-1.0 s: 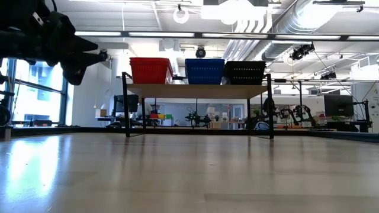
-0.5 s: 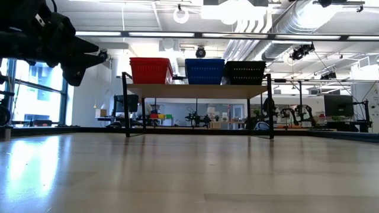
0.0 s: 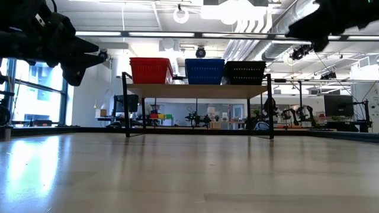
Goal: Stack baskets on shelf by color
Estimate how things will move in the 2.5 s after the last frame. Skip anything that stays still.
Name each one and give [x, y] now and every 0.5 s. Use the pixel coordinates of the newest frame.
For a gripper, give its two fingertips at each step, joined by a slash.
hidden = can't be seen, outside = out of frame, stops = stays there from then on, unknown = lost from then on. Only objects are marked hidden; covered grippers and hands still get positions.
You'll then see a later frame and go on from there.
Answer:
robot's right gripper: [287, 28]/[285, 34] [292, 57]/[290, 62] [293, 58]/[292, 62] [293, 61]/[292, 63] stops

